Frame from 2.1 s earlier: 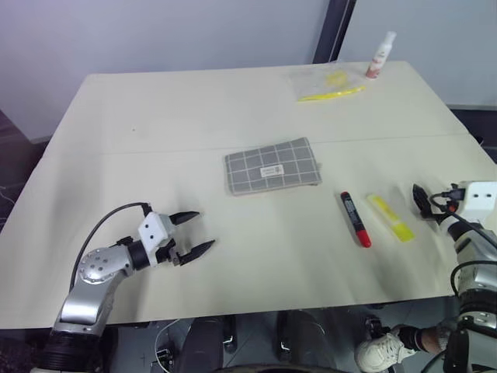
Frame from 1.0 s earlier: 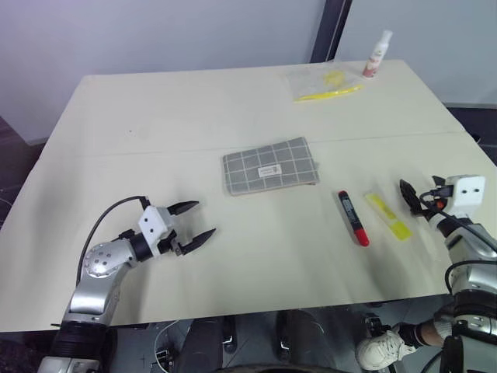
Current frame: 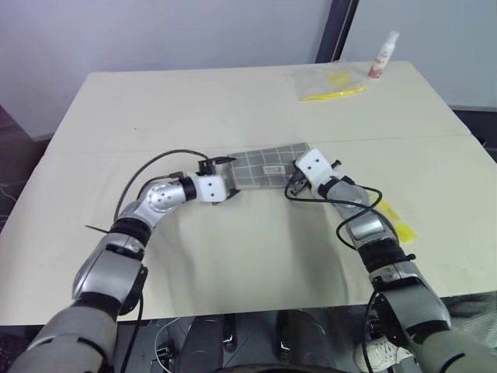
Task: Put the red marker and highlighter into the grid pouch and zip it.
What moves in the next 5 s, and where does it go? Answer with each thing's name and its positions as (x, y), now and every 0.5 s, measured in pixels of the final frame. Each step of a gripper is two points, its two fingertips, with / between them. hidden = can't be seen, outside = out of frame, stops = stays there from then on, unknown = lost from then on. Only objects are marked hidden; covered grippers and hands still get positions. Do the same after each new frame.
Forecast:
grey grid pouch: (274, 167) (271, 165) (270, 159) (273, 151) (274, 152) (283, 167) (286, 173) (284, 174) (279, 176) (275, 179) (276, 179)
yellow highlighter: (391, 218) (391, 218) hidden hidden hidden (391, 218) hidden hidden (391, 218) (392, 214) (354, 209)
left gripper: (237, 159)/(241, 190) (249, 166)/(249, 183) (248, 166)/(245, 173) (245, 156)/(243, 164) (246, 159)/(245, 166) (257, 175)/(255, 183) (261, 180)/(260, 188) (259, 179)/(257, 186) (254, 182)/(253, 190) (251, 189)/(250, 196) (252, 186)/(250, 193)
right gripper: (293, 162)/(310, 159) (288, 166)/(303, 158) (290, 168)/(308, 157) (298, 171)/(323, 156) (304, 171)/(314, 168) (271, 189)/(277, 186) (272, 201)/(283, 191) (303, 209)/(324, 187) (350, 221)/(382, 206) (387, 235)/(412, 229) (359, 227)/(370, 218)

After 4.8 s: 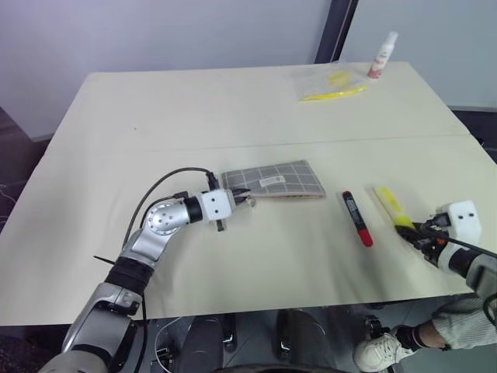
grey grid pouch: (274, 180) (278, 179) (284, 183) (285, 186) (270, 181) (271, 181) (275, 181) (278, 181) (281, 183) (287, 186) (293, 189)
red and black marker: (356, 219) (356, 219) (356, 219) (356, 219) (356, 219) (357, 219) (343, 213) (326, 205) (297, 194) hidden hidden
yellow highlighter: (395, 210) (311, 208) (300, 201) (292, 191) hidden hidden hidden hidden hidden hidden hidden
left gripper: (251, 190)/(249, 197) (254, 183)/(252, 190) (262, 189)/(260, 197) (263, 188)/(260, 196) (244, 182)/(242, 189) (246, 185)/(243, 192) (251, 186)/(248, 194) (254, 186)/(252, 194) (259, 186)/(257, 194) (264, 187)/(261, 195) (268, 187)/(265, 196)
right gripper: (394, 226)/(408, 222) (321, 225)/(329, 211) (306, 213)/(314, 203) (289, 210)/(303, 189) (328, 208)/(356, 191) (349, 226)/(370, 219) (341, 221)/(352, 216) (324, 209)/(333, 202) (300, 198)/(306, 190) (284, 214)/(296, 201) (268, 230)/(286, 212)

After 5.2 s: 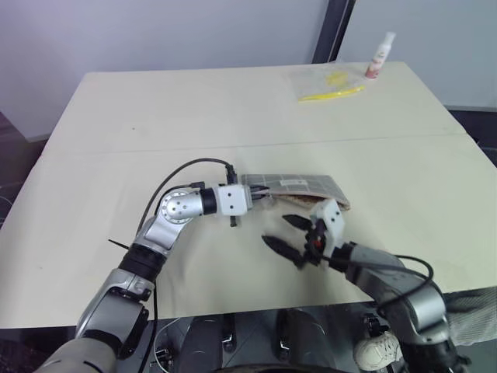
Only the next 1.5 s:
grey grid pouch: (296, 190) (301, 191) (294, 188) (283, 183)
left gripper: (269, 187)/(267, 196) (276, 187)/(273, 195) (266, 182)/(266, 192) (249, 170)/(252, 186)
right gripper: (262, 236)/(282, 216) (252, 210)/(262, 197) (287, 206)/(293, 201) (343, 214)/(353, 207)

